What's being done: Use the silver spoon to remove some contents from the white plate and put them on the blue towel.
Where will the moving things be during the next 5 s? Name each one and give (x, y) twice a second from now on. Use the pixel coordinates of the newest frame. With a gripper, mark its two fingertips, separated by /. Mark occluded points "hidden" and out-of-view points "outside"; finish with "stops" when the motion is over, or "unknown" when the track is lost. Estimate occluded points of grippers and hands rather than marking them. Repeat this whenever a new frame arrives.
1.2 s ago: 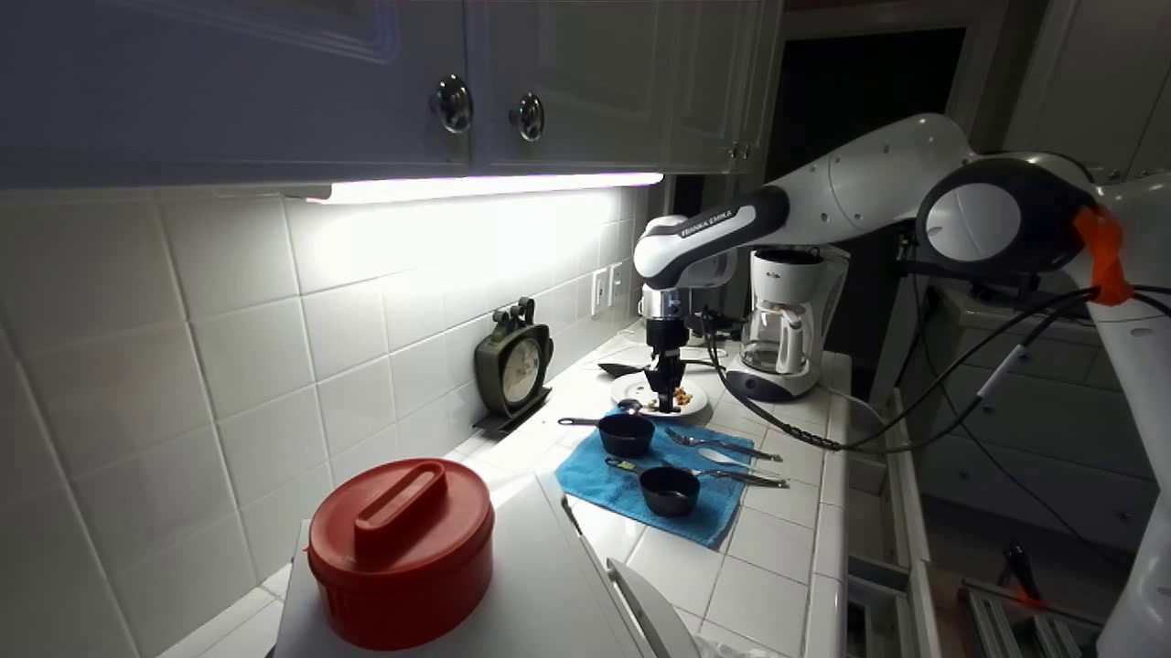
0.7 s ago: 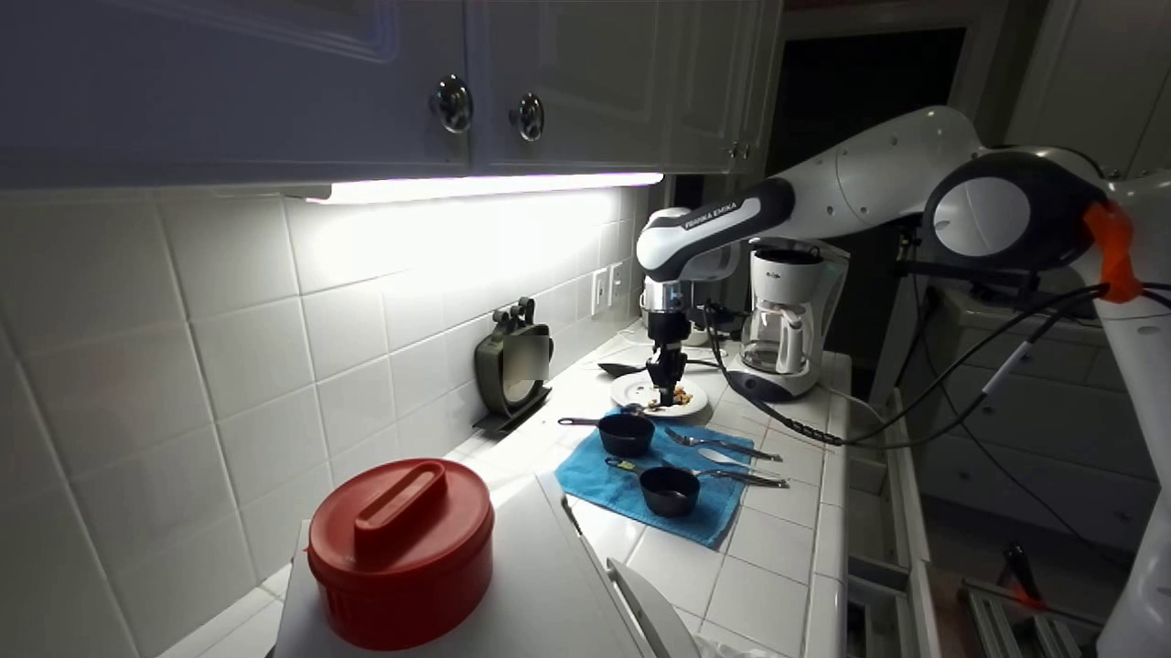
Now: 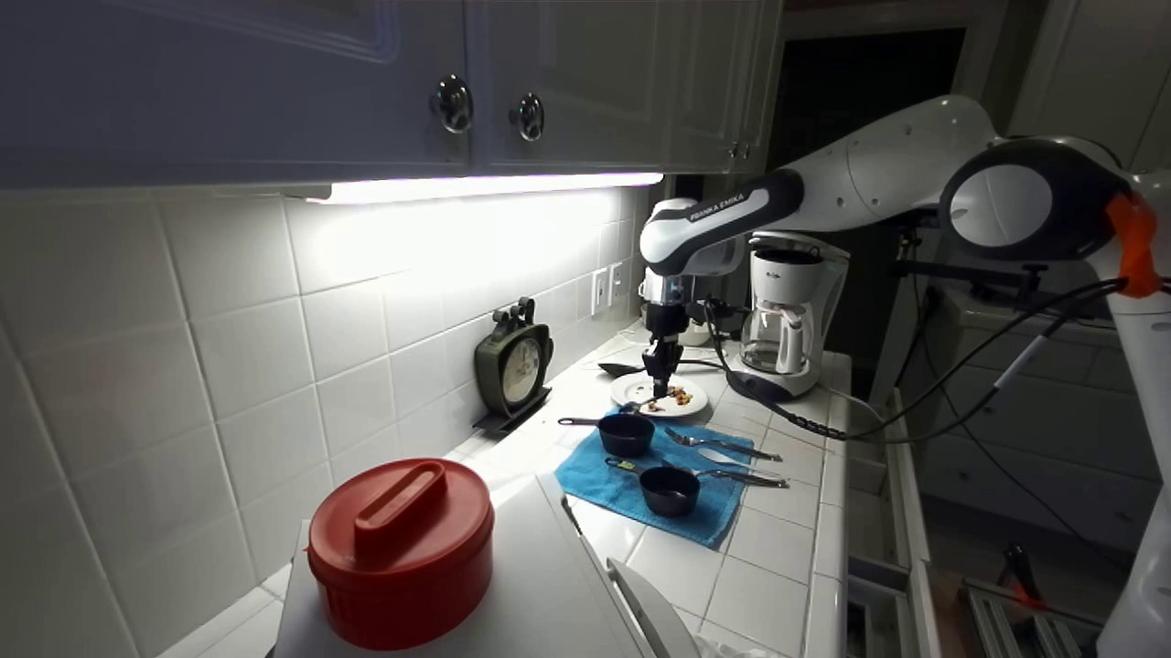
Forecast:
silver spoon: (644, 402) (640, 398) (639, 398) (638, 397) (642, 396) (655, 401) (670, 410) (687, 424) (697, 434) stops
gripper: (663, 396)/(662, 396) (656, 392)/(655, 393) (653, 391)/(651, 392) (649, 385)/(648, 386) (652, 376)/(651, 376) (661, 382)/(660, 382) (680, 397)/(679, 398) (703, 414)/(702, 415) (712, 417)/(708, 418) (718, 390)/(701, 397) (707, 374)/(686, 383)

